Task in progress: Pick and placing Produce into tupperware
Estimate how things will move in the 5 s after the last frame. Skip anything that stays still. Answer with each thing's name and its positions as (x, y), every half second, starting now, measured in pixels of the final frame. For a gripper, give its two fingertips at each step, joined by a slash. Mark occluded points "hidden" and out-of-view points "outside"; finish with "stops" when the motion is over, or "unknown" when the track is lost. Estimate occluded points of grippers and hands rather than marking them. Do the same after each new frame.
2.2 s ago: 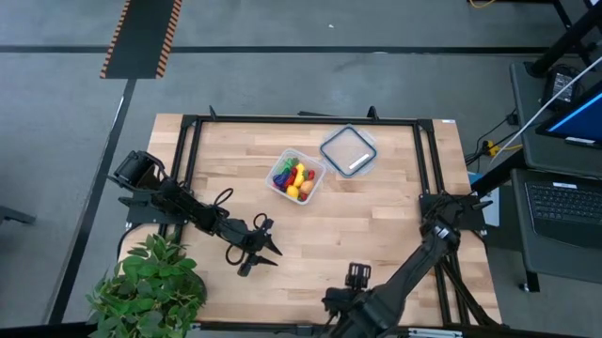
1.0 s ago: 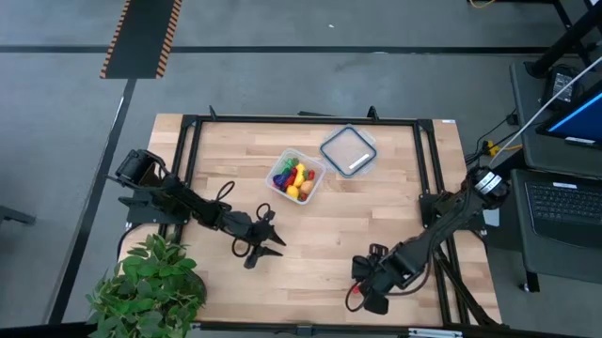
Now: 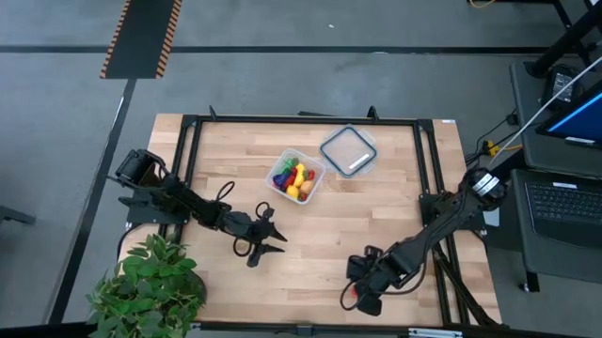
robot's right gripper: (358, 294)/(360, 277) (356, 297)/(358, 281) (356, 297)/(358, 281) (355, 297)/(359, 282) (354, 295)/(358, 279) (353, 291)/(357, 277) (352, 288)/(354, 280) (352, 286)/(353, 281) stops

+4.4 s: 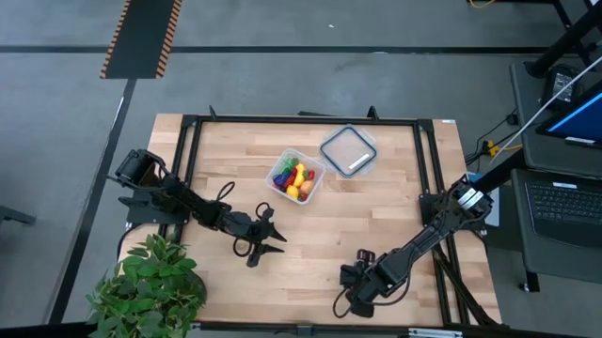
small red toy fruit: hidden hidden hidden hidden hidden hidden hidden (329, 256) (327, 252) (325, 248) (315, 217)
robot's left gripper: (287, 242)/(285, 251) (286, 242)/(284, 251) (286, 242)/(284, 251) (286, 242)/(284, 251) (286, 242)/(284, 251) (286, 242)/(284, 251) (288, 242)/(285, 251) (291, 242)/(288, 251) (286, 257)/(280, 266) (288, 253)/(282, 262) (299, 221)/(296, 230)
robot's right gripper: (353, 289)/(354, 275) (351, 283)/(352, 270) (349, 282)/(348, 269) (348, 283)/(346, 269) (347, 280)/(346, 273) (347, 281)/(347, 273) (336, 269)/(337, 261) (325, 257)/(327, 250) (319, 262)/(321, 254) (321, 253)/(322, 245) (309, 229)/(309, 221)

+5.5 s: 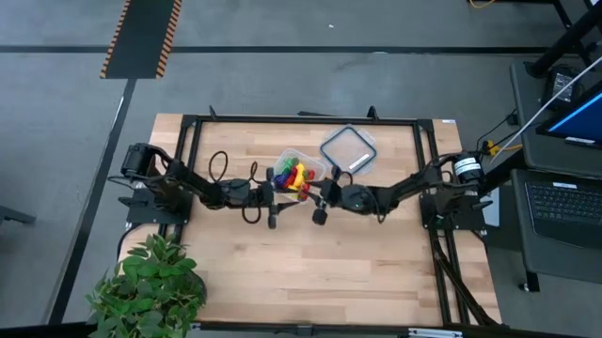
small red toy fruit: (306, 187) (296, 183) (293, 180) (290, 180) stops
robot's left gripper: (299, 193)/(300, 203) (277, 185)/(278, 195) (265, 188)/(266, 197) (265, 191)/(265, 201) (267, 196)/(266, 205) (267, 196)/(266, 205) (273, 203)/(271, 212) (244, 191)/(241, 200) (227, 183)/(225, 193) (227, 178)/(226, 188) (231, 181)/(230, 191)
robot's right gripper: (302, 191)/(305, 185) (295, 187)/(296, 180) (300, 180)/(299, 174) (296, 186)/(295, 180) (294, 187)/(293, 182) (294, 190)/(294, 178) (286, 184)/(285, 172) (305, 189)/(300, 175) (365, 208)/(357, 191) (386, 221)/(378, 204) (384, 224)/(376, 208)

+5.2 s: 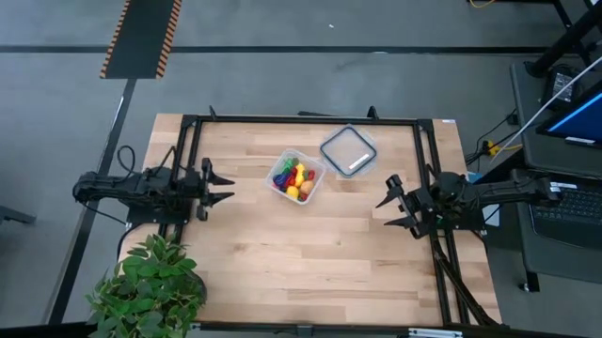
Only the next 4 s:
robot's right gripper: (384, 224)/(376, 208) (372, 215)/(367, 199) (371, 210)/(368, 194) (388, 223)/(379, 209) (396, 232)/(385, 218) (393, 224)/(385, 208) stops

